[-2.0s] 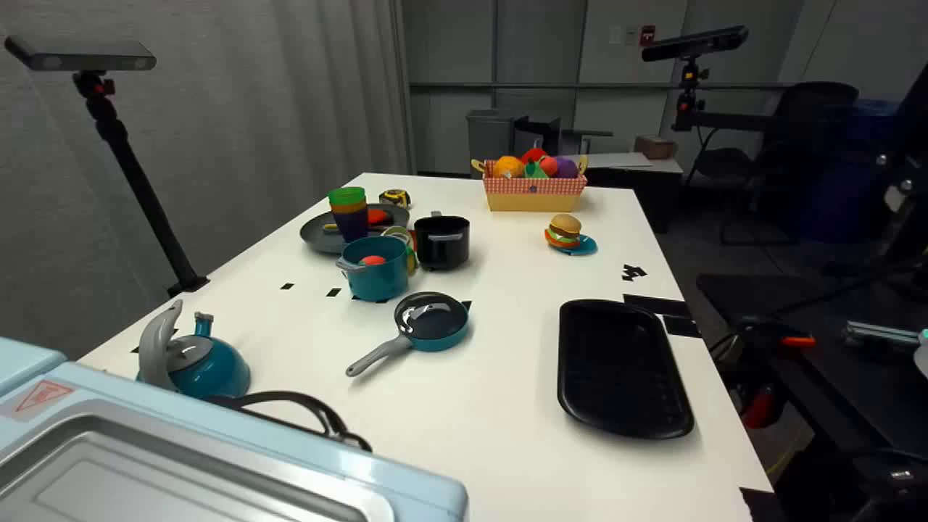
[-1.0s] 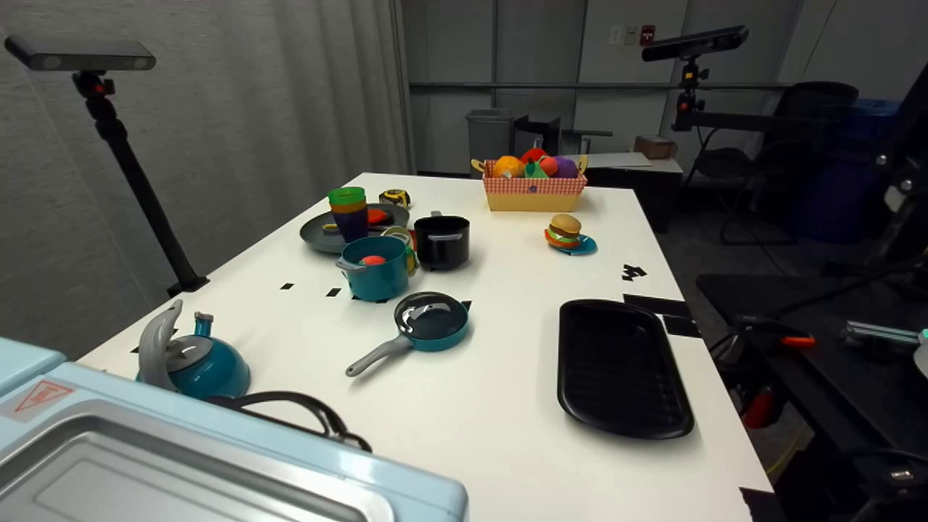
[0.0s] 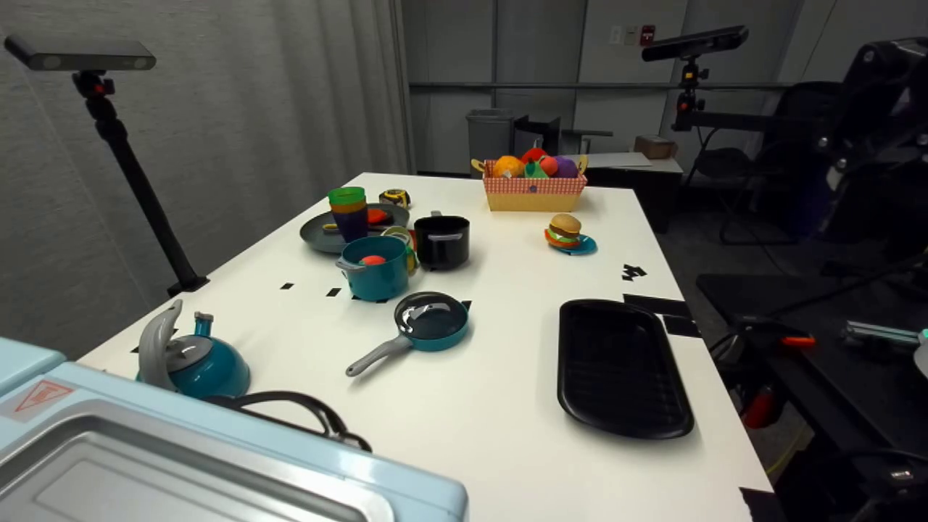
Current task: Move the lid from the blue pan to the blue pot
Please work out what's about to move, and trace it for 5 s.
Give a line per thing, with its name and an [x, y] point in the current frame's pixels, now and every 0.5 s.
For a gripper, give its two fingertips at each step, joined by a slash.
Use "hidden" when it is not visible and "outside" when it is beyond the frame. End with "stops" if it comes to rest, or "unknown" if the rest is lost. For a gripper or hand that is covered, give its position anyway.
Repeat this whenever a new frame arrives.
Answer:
gripper: [844, 227]/outside [727, 177]/[779, 232] [710, 157]/[745, 201] [681, 158]/[704, 206] [599, 148]/[610, 187] [539, 142]/[564, 172] [531, 144]/[555, 175] [493, 168]/[512, 202] [457, 209]/[469, 247] [440, 243]/[448, 281] [423, 265]/[428, 304]

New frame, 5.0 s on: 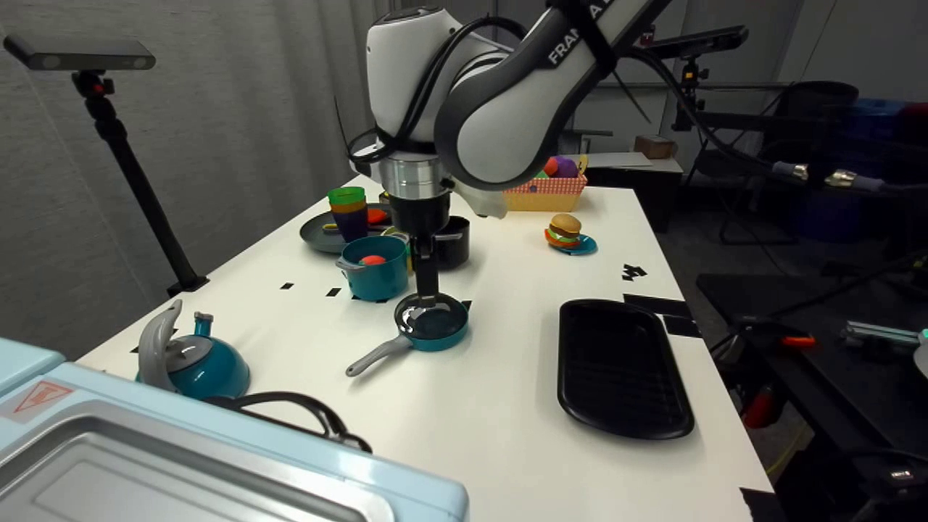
round glass lid: [431, 315] [431, 315] [431, 315] [431, 315] [431, 315] [428, 313] [422, 306] [423, 292] [430, 276] [428, 255] [424, 229]
gripper: [423, 265]/[428, 304] [413, 278]/[418, 318] [414, 287]/[419, 327] [415, 288]/[419, 328] [420, 295]/[426, 335] [417, 302]/[419, 322] [412, 303]/[413, 310] [412, 284]/[412, 292] [419, 269]/[420, 276] [414, 246]/[414, 253] [410, 215]/[408, 221]

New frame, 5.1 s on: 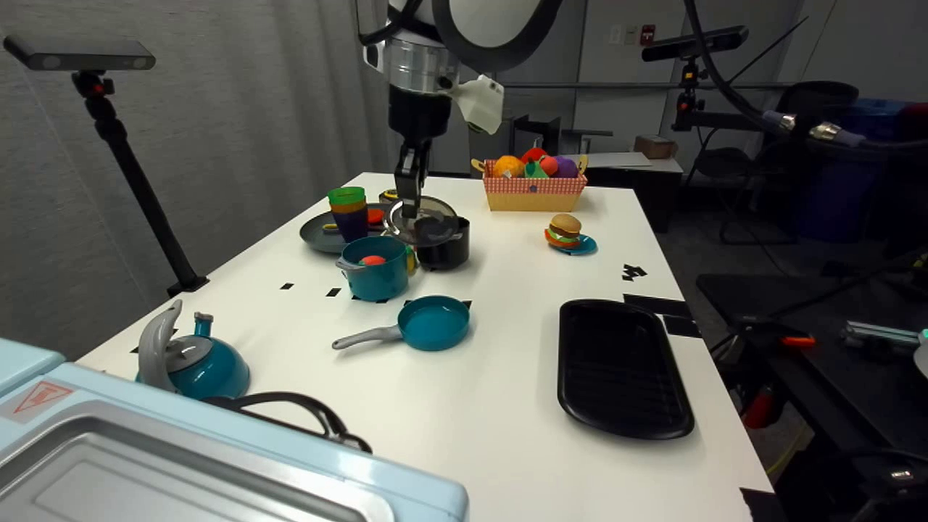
round glass lid: [423, 222] [433, 207] [435, 201] [432, 201] [431, 200] [431, 199] [431, 199] [423, 202] [413, 207] [392, 210] [373, 218]
gripper: [412, 210]/[410, 215] [428, 195]/[424, 199] [432, 188]/[427, 190] [432, 189]/[426, 191] [427, 189]/[421, 190] [427, 187]/[421, 188] [427, 186]/[420, 188] [426, 188]/[420, 189] [411, 196]/[404, 198] [392, 199]/[386, 200] [373, 206]/[366, 208]

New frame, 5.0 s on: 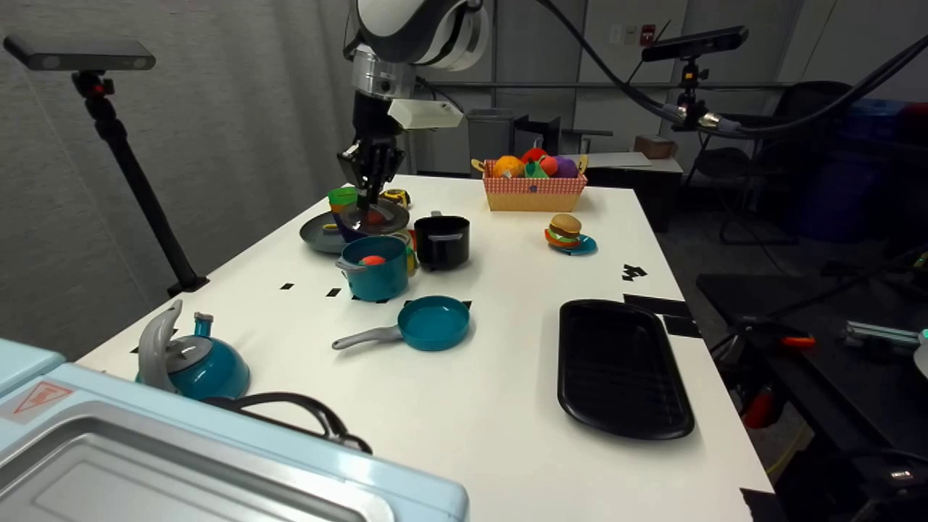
round glass lid: [373, 218] [366, 218] [363, 221] [374, 233] [378, 241] [376, 246] stops
gripper: [373, 206]/[366, 208] [365, 208]/[358, 210] [359, 206]/[353, 209] [374, 221]/[368, 223] [378, 230]/[372, 233] [376, 234]/[371, 237] [382, 230]/[363, 240] [385, 219]/[354, 233] [379, 202]/[348, 215] [382, 191]/[350, 203] [405, 186]/[376, 203]

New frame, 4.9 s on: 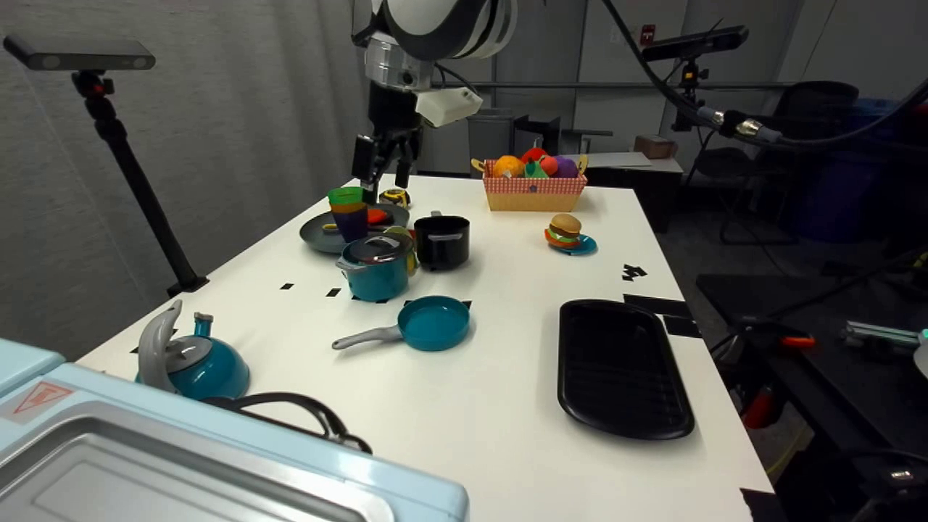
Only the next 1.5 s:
gripper: [400, 187]/[371, 203] [436, 186]/[412, 205] [474, 190]/[454, 211] [493, 180]/[475, 200]

